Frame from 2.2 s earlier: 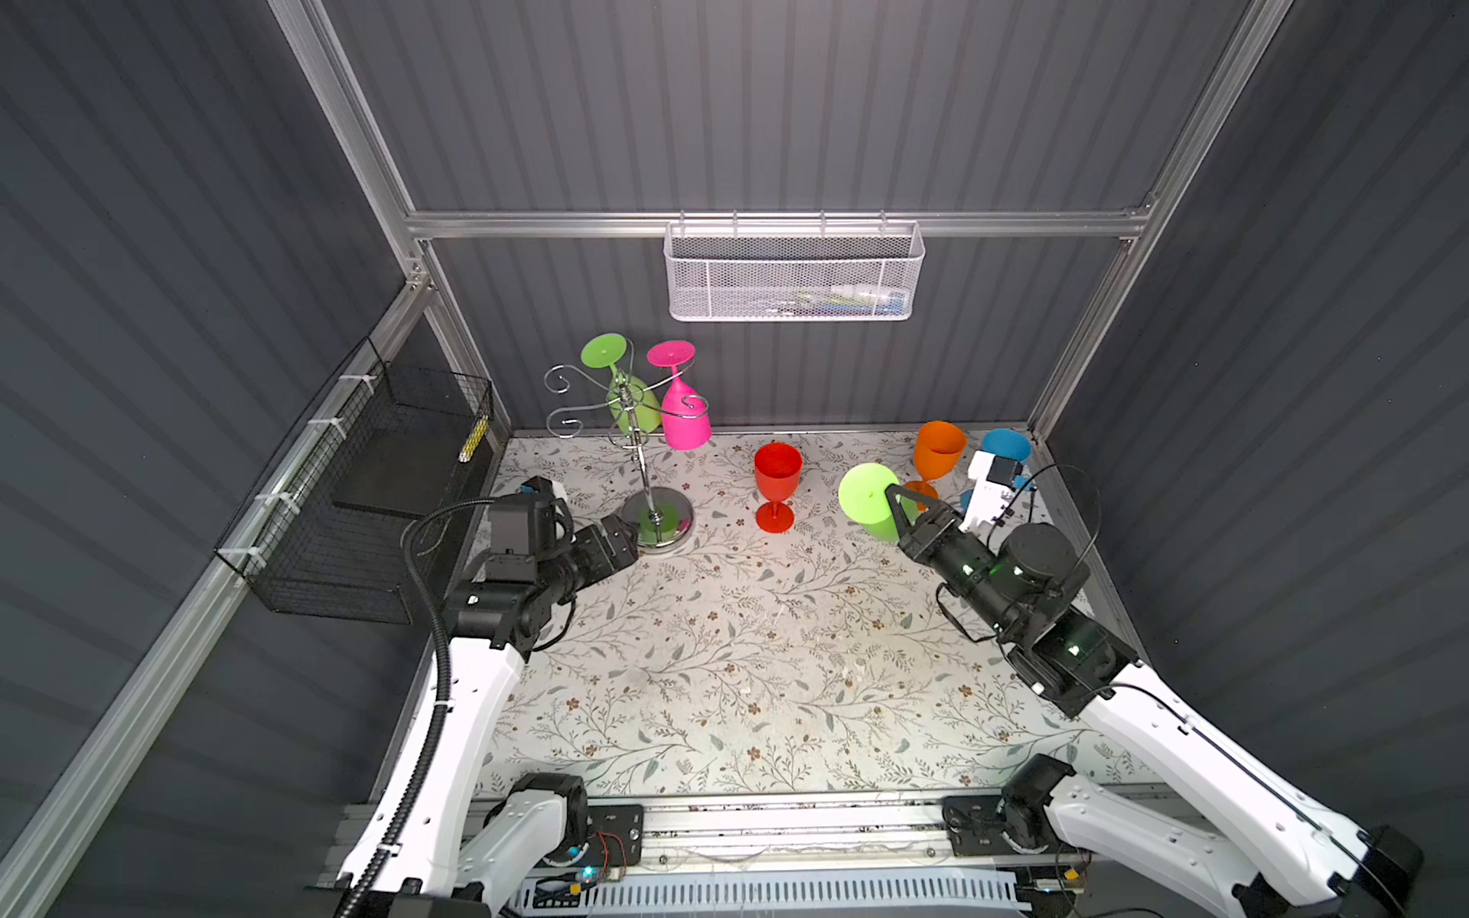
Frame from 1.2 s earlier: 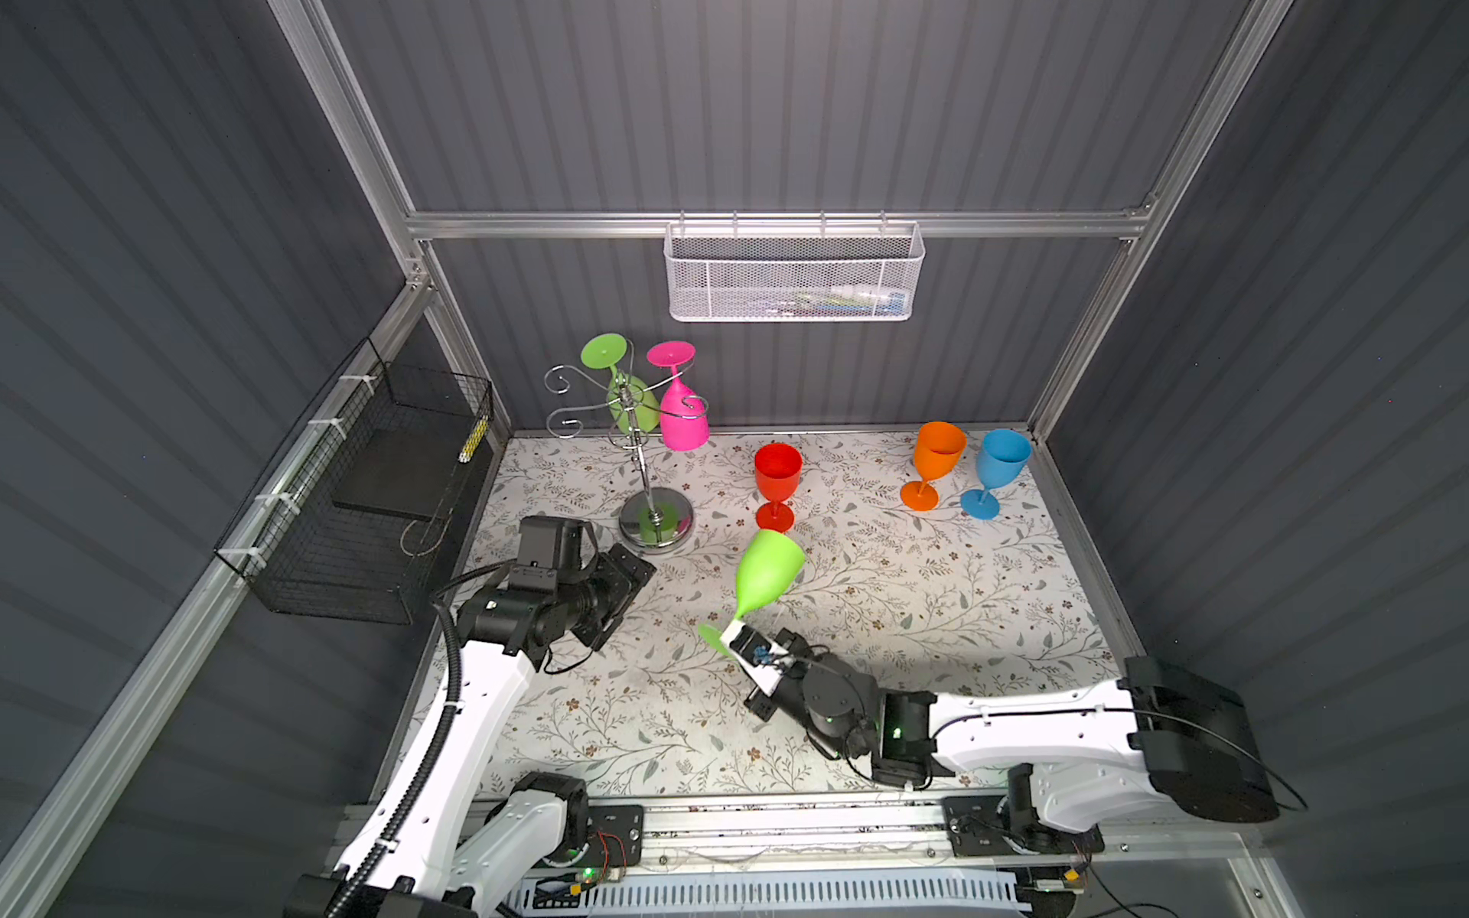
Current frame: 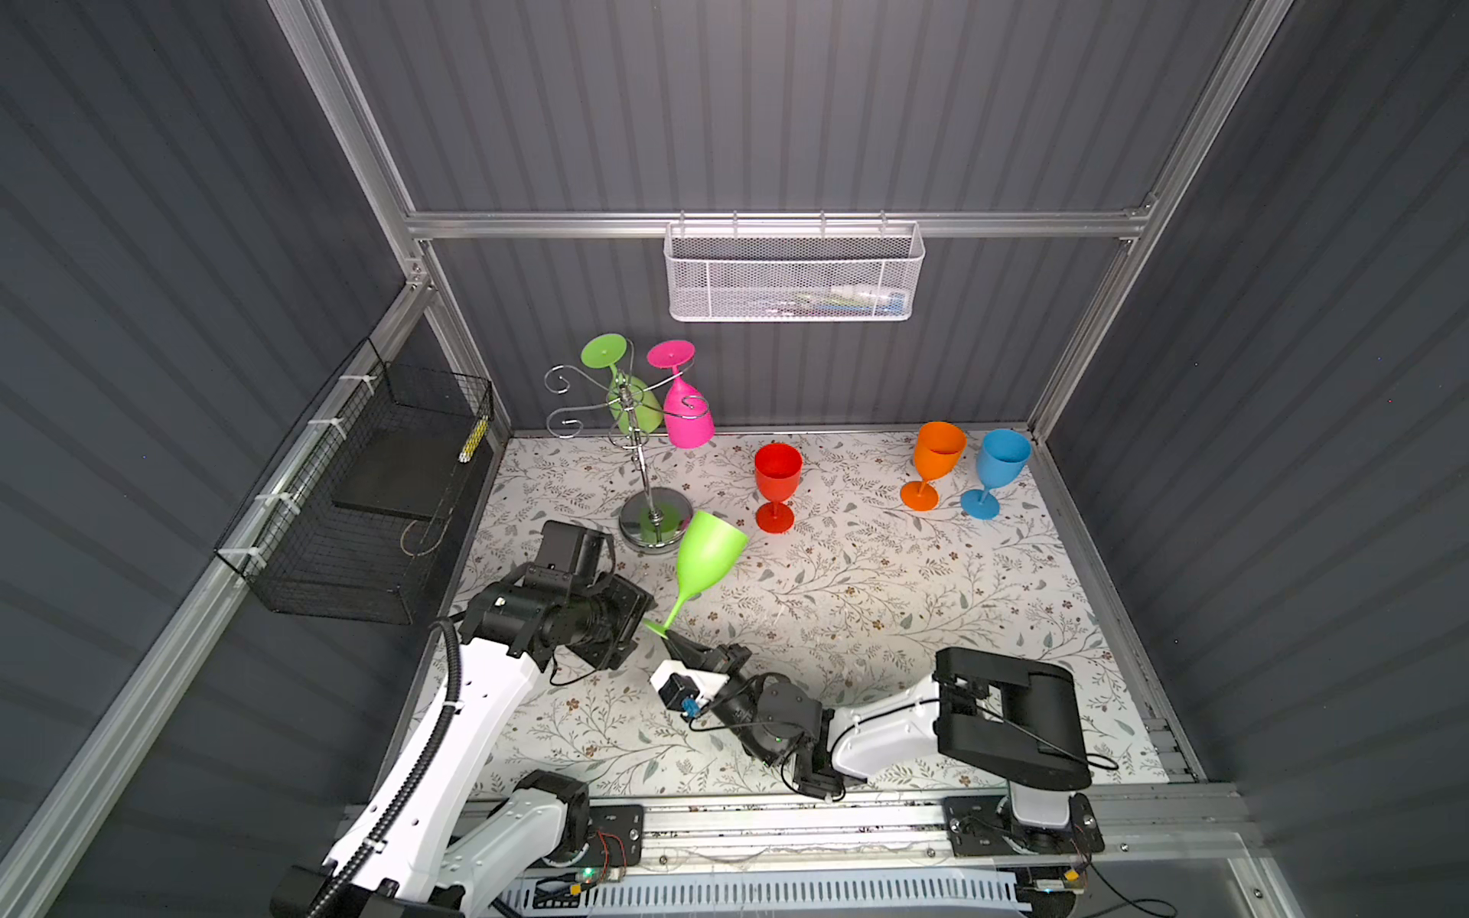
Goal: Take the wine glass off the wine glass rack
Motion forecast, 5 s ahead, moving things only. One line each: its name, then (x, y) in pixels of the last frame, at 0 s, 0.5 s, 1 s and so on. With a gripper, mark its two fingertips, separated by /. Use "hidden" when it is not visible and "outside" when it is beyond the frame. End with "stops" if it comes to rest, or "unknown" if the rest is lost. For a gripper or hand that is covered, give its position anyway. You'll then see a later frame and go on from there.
green wine glass: (700, 567) (698, 565) (700, 565) (697, 566) (696, 576) (713, 581) (732, 570) (739, 564) (741, 560) (762, 567) (848, 561)
left gripper: (638, 645)/(652, 599) (650, 627)/(652, 597) (654, 624)/(654, 613) (651, 628)/(651, 617) (653, 636)/(652, 625) (671, 634)/(668, 623) (694, 614)/(692, 605) (709, 599)/(706, 590) (716, 588)/(714, 581) (719, 582)/(701, 574) (725, 571)/(683, 560)
right gripper: (663, 640)/(673, 633) (659, 638)/(668, 631) (659, 638)/(668, 631) (669, 647)/(694, 616) (704, 635)/(743, 594) (752, 585)/(790, 564) (765, 547)/(797, 525) (749, 552)/(771, 534) (739, 558)/(755, 542) (757, 559)/(769, 549) (838, 553)/(848, 543)

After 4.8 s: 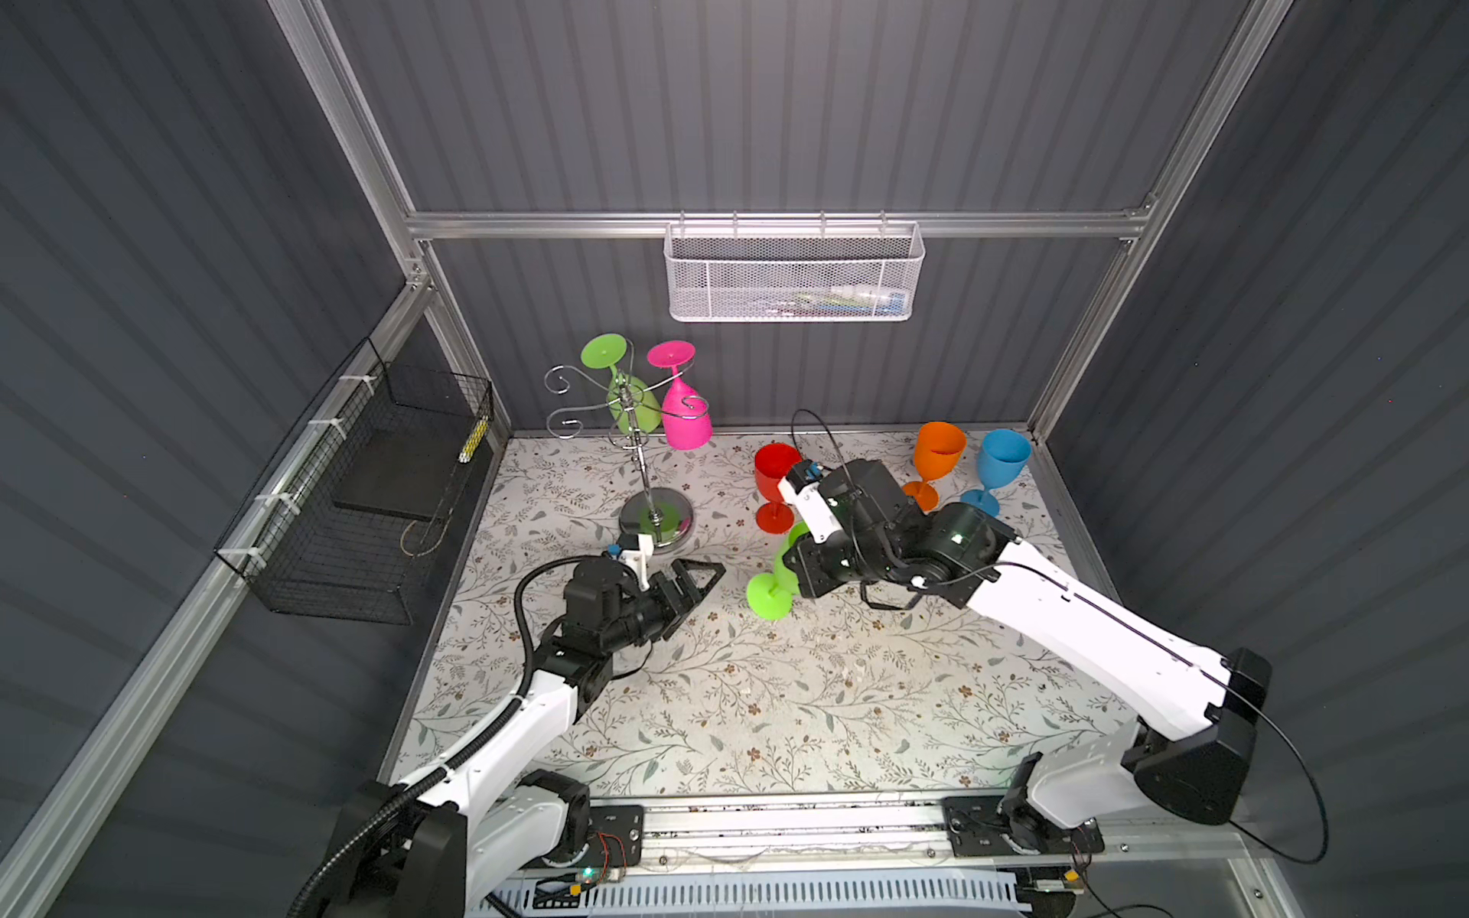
green wine glass: (794, 567) (930, 553) (1019, 541) (1039, 525) (1044, 511) (1040, 505) stops
left gripper: (723, 571)/(682, 560) (728, 571)/(684, 560) (734, 565)/(693, 553) (742, 560)/(701, 543) (744, 558)/(705, 539) (744, 558)/(705, 539) (717, 547)/(684, 521) (690, 536)/(663, 503) (663, 526)/(643, 484) (654, 439)/(643, 402) (663, 448)/(663, 404)
right gripper: (785, 558)/(796, 549) (918, 546)/(925, 535) (1005, 518)/(1014, 510) (1023, 496)/(1032, 492) (1030, 486)/(1040, 484) (1024, 475)/(1038, 475) (964, 489)/(969, 475) (904, 503)/(900, 475) (845, 516)/(831, 475) stops

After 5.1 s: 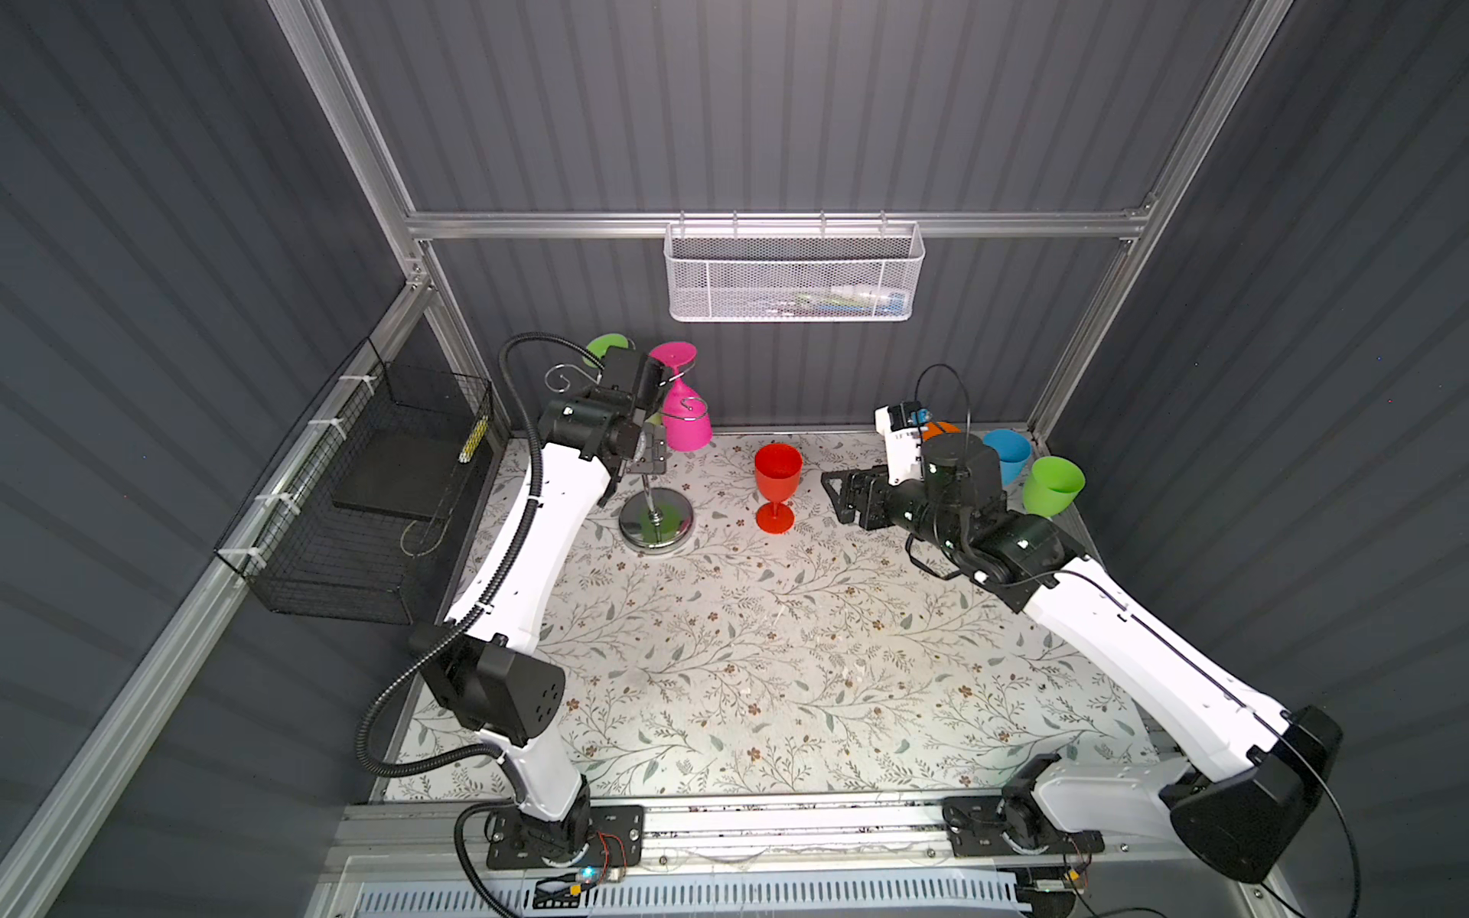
pink wine glass: (682, 402) (679, 425) (681, 442) (679, 441) (677, 441) (675, 441) (679, 445) (663, 468) stops
green wine glass: (629, 388) (640, 395) (649, 399) (647, 399) hidden hidden (652, 402) (663, 418) stops
chrome wire glass rack: (640, 454) (627, 459) (620, 461) stops
left gripper: (666, 454)/(668, 409) (611, 459)/(608, 409) (582, 452)/(569, 401) (593, 443)/(585, 394) (679, 454)/(677, 411) (673, 466)/(675, 422) (643, 459)/(645, 422) (615, 475)/(615, 431) (613, 475)/(613, 431) (636, 483)/(634, 441) (648, 500)/(654, 456)
right gripper: (838, 516)/(822, 475) (833, 521)/(817, 477) (823, 528)/(802, 484) (819, 528)/(796, 484) (817, 528)/(796, 484) (819, 528)/(799, 484) (815, 532)/(794, 487) (806, 530)/(780, 487) (757, 500)/(732, 459) (723, 466)/(694, 432) (712, 457)/(684, 423)

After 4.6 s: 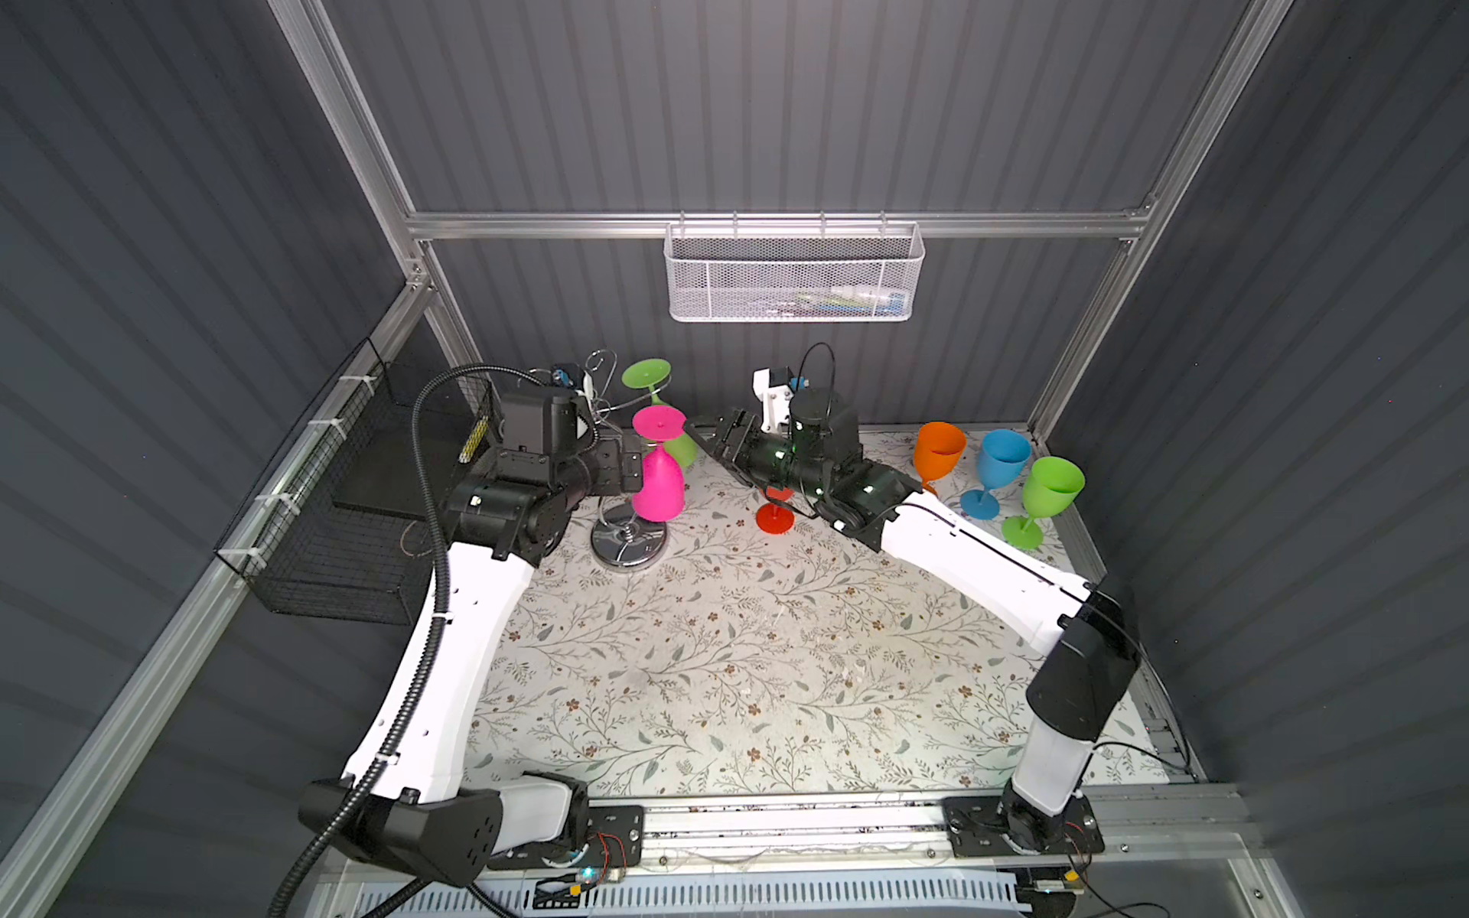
pink wine glass: (659, 468) (660, 468) (662, 468) (656, 468) (675, 459) (675, 461) (658, 456) (647, 451) (660, 441) (679, 431) (718, 420)
left gripper: (640, 484)/(638, 443) (650, 504)/(658, 459) (655, 519)/(669, 470) (650, 519)/(666, 468) (650, 523)/(666, 473) (645, 521)/(659, 470) stops
right gripper: (716, 459)/(686, 427) (710, 456)/(683, 423) (703, 451)/(681, 420) (684, 434)/(675, 418) (684, 425)/(679, 413) (684, 429)/(679, 418) (667, 423)/(662, 412) (652, 419)/(648, 407) (668, 409)/(663, 398) (690, 398)/(686, 387) (737, 388)/(732, 376)

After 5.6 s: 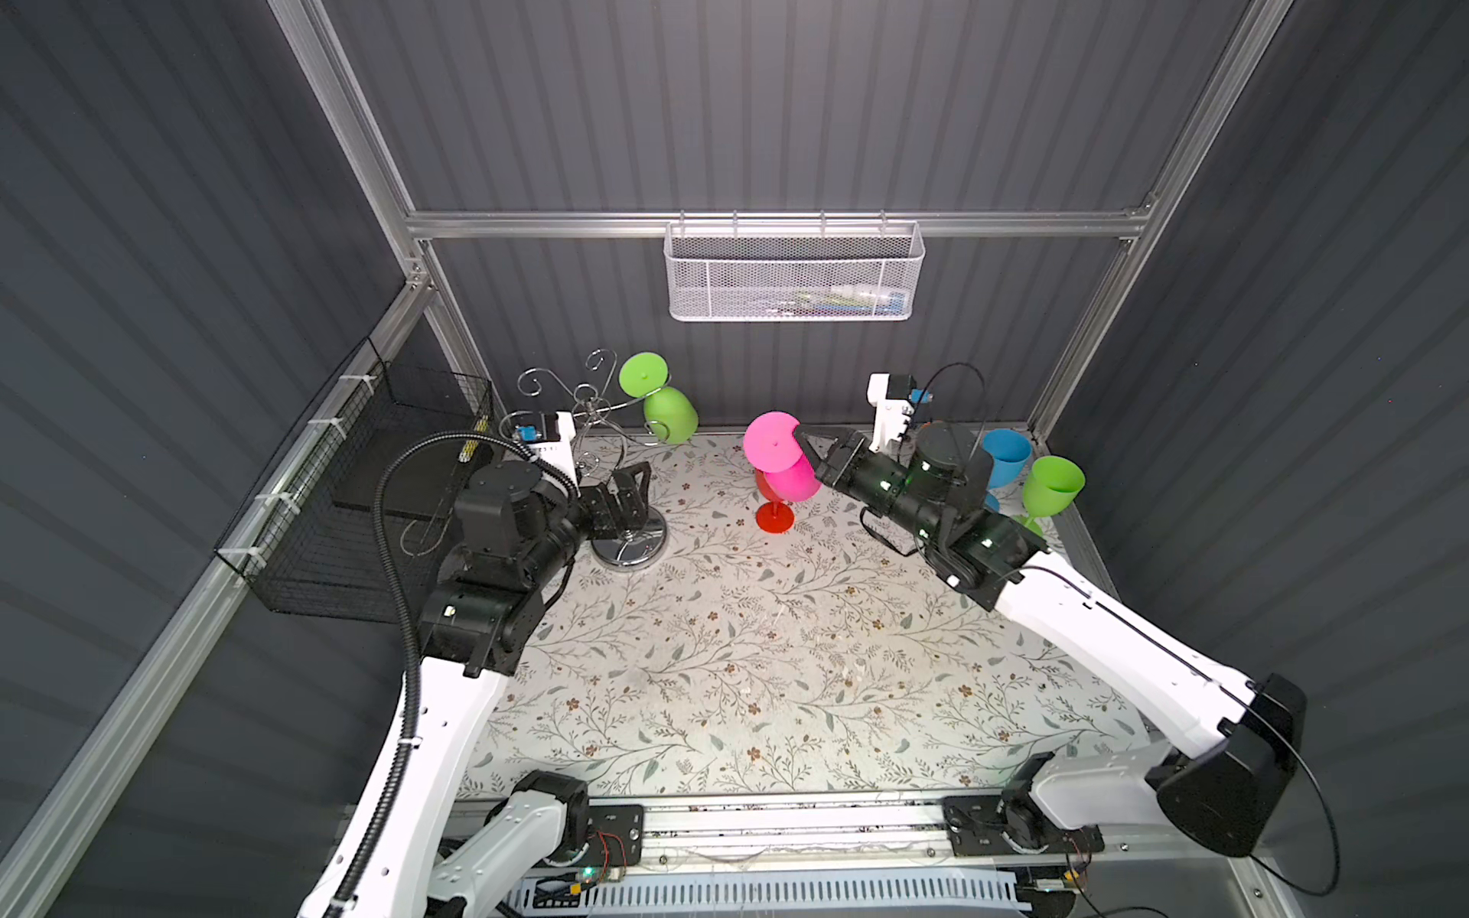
pink wine glass: (783, 459) (736, 540) (699, 601) (686, 605) (677, 596) (674, 594) (671, 594) (677, 607) (687, 604) (697, 599) (714, 582)
left gripper: (645, 512)/(647, 464) (639, 581)/(622, 542) (635, 634)/(606, 601) (631, 661)/(618, 619) (628, 687)/(638, 634) (636, 677)/(640, 640) (638, 665)/(638, 651) (640, 676)/(638, 665) (653, 665)/(651, 655) (667, 653)/(665, 643) (681, 622)/(679, 613)
right gripper: (799, 441)/(794, 429) (734, 560)/(736, 550) (686, 655)/(692, 645) (673, 672)/(678, 664) (663, 668)/(667, 661) (658, 665)/(663, 658) (656, 666)/(661, 658) (648, 689)/(659, 663) (674, 653)/(694, 626) (703, 613)/(732, 588) (727, 555)/(759, 543)

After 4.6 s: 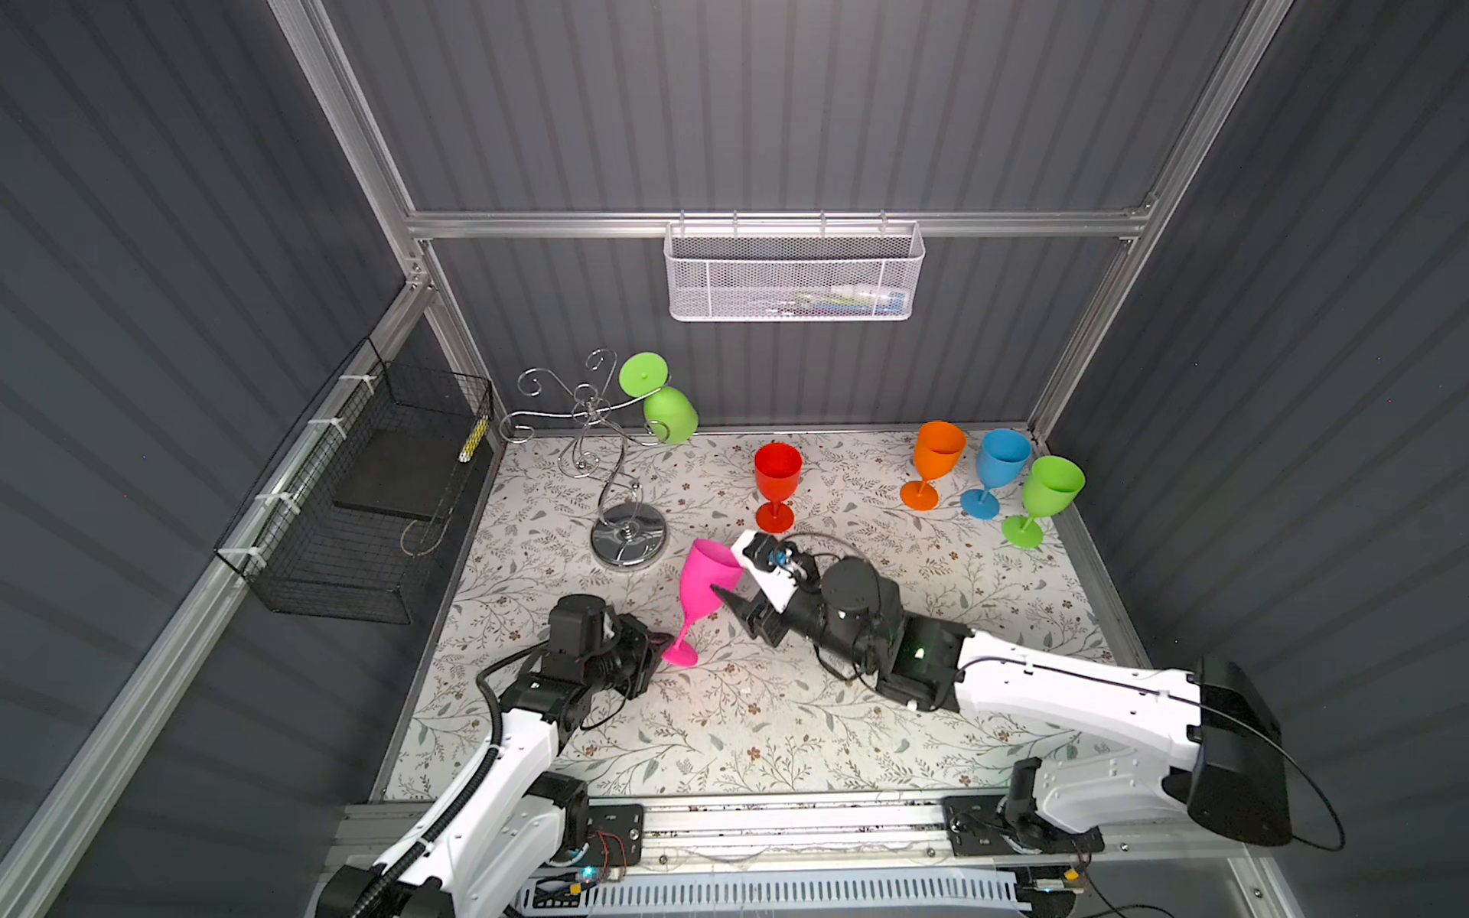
pink wine glass: (705, 592) (718, 579) (720, 577) (717, 578) (719, 577) (778, 571) (904, 544) (895, 498) (888, 490) stops
left gripper: (673, 645)/(670, 636) (684, 614)/(682, 605) (686, 605)/(683, 596) (685, 600)/(680, 592) (683, 594)/(666, 588) (686, 583)/(638, 583) stops
right gripper: (712, 588)/(746, 571) (733, 544)/(763, 533) (720, 557)/(746, 542) (702, 577)/(723, 559) (709, 573)/(720, 562) (764, 571)/(774, 560) (890, 535)/(897, 523) (874, 477)/(884, 470) (867, 470)/(876, 464) (860, 462)/(870, 458) (859, 456)/(874, 453)

